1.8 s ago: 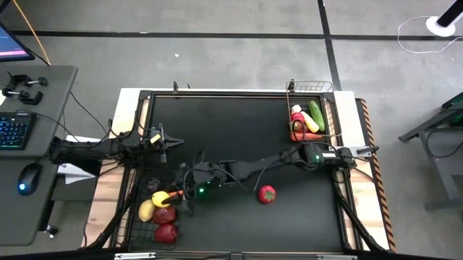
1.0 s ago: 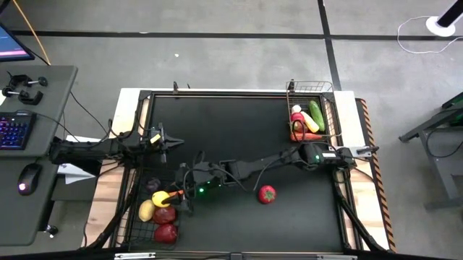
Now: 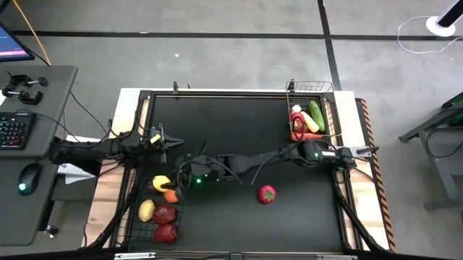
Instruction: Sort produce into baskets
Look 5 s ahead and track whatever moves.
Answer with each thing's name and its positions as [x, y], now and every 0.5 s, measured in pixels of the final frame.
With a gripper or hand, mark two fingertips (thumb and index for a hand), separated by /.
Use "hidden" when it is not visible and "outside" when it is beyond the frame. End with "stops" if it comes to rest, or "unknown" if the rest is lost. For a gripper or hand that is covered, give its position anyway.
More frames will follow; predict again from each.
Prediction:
yellow lemon: [162, 183] [173, 204] stops
red strawberry: [267, 194] [267, 194] [267, 194] [267, 194] [267, 194] hidden hidden hidden [226, 174] [197, 174] [178, 176]
right gripper: [162, 177]/[161, 186] [170, 168]/[166, 188] [198, 158]/[192, 181] [242, 185]/[247, 206] [259, 184]/[265, 206] [261, 183]/[268, 205] [262, 184]/[269, 203] [258, 184]/[264, 199] [233, 172]/[238, 187] [195, 166]/[197, 181] [177, 167]/[177, 181]

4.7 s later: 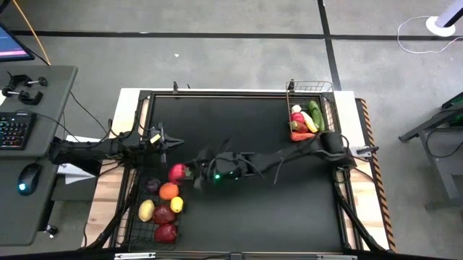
red strawberry: [179, 173] [178, 178] [177, 182] stops
right gripper: [177, 165]/[177, 180] [177, 169]/[176, 182] [176, 172]/[176, 184] [180, 168]/[179, 182] [211, 146]/[206, 166] [259, 132]/[256, 153] [268, 138]/[269, 159] [277, 145]/[282, 164] [283, 148]/[288, 167] [282, 148]/[286, 166] [281, 147]/[284, 165]

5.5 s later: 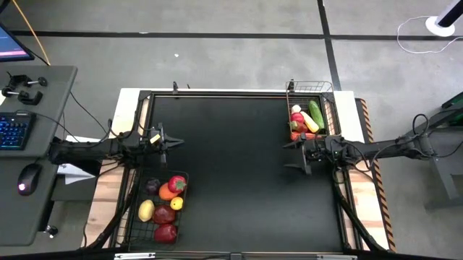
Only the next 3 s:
human hand: outside outside outside outside [3, 200]/[25, 184] [7, 192]/[24, 178] [12, 184]/[23, 171]

